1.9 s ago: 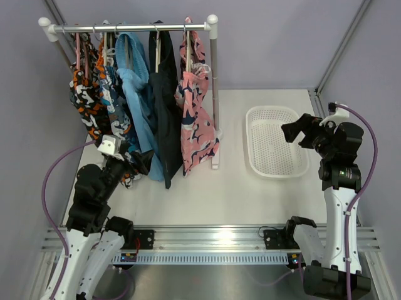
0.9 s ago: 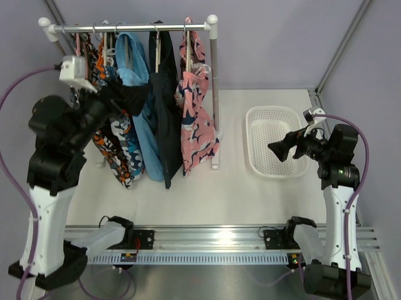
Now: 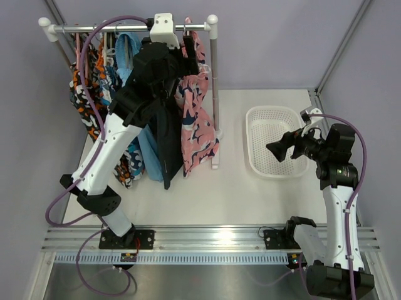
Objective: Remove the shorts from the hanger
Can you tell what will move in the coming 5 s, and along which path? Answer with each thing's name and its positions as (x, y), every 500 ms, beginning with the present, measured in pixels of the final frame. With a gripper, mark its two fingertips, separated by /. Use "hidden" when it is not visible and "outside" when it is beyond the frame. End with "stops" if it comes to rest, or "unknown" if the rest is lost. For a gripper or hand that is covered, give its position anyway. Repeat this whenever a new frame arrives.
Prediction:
pink patterned shorts: (196, 112) (198, 108) (195, 105) (194, 100) (192, 99) (191, 99) (188, 103) (181, 125) (172, 146) (173, 166) (182, 181)
cream hanger: (189, 59) (193, 55) (193, 53) (193, 51) (190, 53) (186, 54) (181, 61) (174, 81) (168, 108) (176, 141) (188, 158)
robot's left gripper: (171, 53)/(195, 52) (185, 57)/(206, 58) (174, 54)/(194, 53) (176, 54)/(190, 53) (185, 57)/(187, 57) (183, 57)/(183, 57) (176, 62)/(177, 62) (171, 83)/(171, 83) (164, 108)/(164, 108) (175, 144)/(175, 144) (186, 164)/(186, 164)
robot's right gripper: (267, 145)/(284, 135) (265, 145)/(283, 135) (264, 146)/(281, 135) (264, 146)/(281, 136) (264, 146)/(281, 135) (264, 146)/(281, 135) (263, 146)/(280, 135) (262, 148)/(278, 137) (257, 162)/(268, 144) (264, 159)/(272, 129) (260, 141)/(264, 113)

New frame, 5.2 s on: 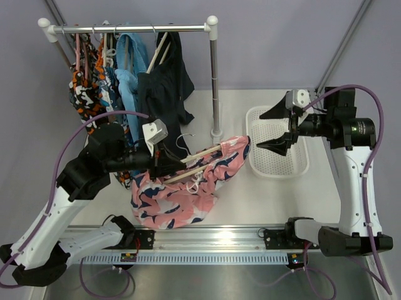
pink patterned shorts: (185, 186) (186, 186) (192, 180) (196, 177) (189, 183) (186, 184) (187, 184) (188, 184) (228, 161) (233, 166) (230, 171)
cream hanger: (192, 164) (194, 163) (197, 158) (188, 154) (192, 134) (196, 101) (188, 75) (180, 50) (147, 55) (158, 72) (173, 82)
robot's left gripper: (186, 165)/(186, 166) (188, 165)/(188, 165) (188, 160)/(188, 161) (180, 158)/(180, 159) (176, 150)/(176, 150) (217, 108)/(217, 109) (202, 81)/(203, 82) (184, 62)/(185, 62) (141, 77)/(141, 77) (158, 91)/(158, 91) (173, 90)/(174, 90)
robot's right gripper: (257, 144)/(259, 117) (245, 156)/(242, 141) (253, 146)/(253, 146) (263, 132)/(263, 132) (261, 137)/(261, 137) (233, 161)/(233, 161) (226, 167)/(226, 167) (223, 170)/(223, 170) (249, 112)/(249, 112) (227, 129)/(227, 129) (232, 149)/(243, 131)

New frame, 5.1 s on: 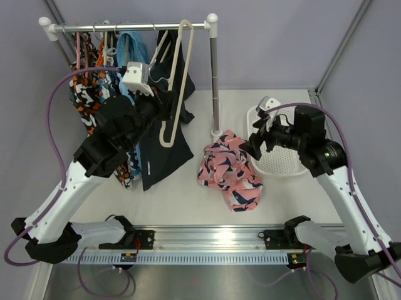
cream hanger: (175, 84) (175, 97) (188, 86) (187, 72) (184, 57) (187, 49) (188, 51) (185, 58) (181, 66) stops
robot's left gripper: (174, 92)/(174, 92) (166, 103)/(166, 104) (191, 85)/(191, 86) (187, 73)/(187, 73) (185, 62)/(185, 62) (186, 52)/(186, 52) (187, 53)/(188, 54) (182, 59)/(193, 59) (167, 56)/(191, 59) (150, 79)/(177, 86) (138, 130)/(159, 142)
robot's right gripper: (239, 145)/(252, 125) (242, 154)/(255, 135) (250, 159)/(265, 139) (248, 164)/(261, 145) (248, 166)/(260, 146) (248, 167)/(260, 147) (248, 168)/(259, 148) (248, 168)/(259, 148) (247, 168)/(258, 149) (249, 164)/(262, 145) (248, 168)/(258, 148)

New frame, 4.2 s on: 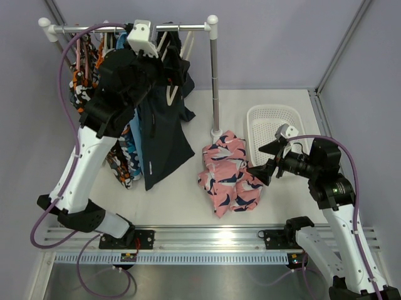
pink patterned shorts: (230, 174) (230, 174) (230, 174) (230, 174) (231, 178) (250, 146) (280, 106) (293, 100) (283, 122) (276, 131) (271, 138)
robot's left gripper: (160, 58)/(187, 62) (135, 104)/(161, 112) (152, 152)/(170, 166) (153, 165)/(170, 180) (151, 164)/(168, 179) stops
robot's right gripper: (247, 168)/(258, 149) (251, 159)/(266, 142) (246, 174)/(250, 151) (229, 178)/(228, 160) (223, 173)/(223, 173) (265, 105)/(265, 105) (305, 44)/(305, 44) (331, 39)/(331, 39) (295, 86)/(295, 86) (290, 113)/(290, 113) (283, 143)/(283, 143)

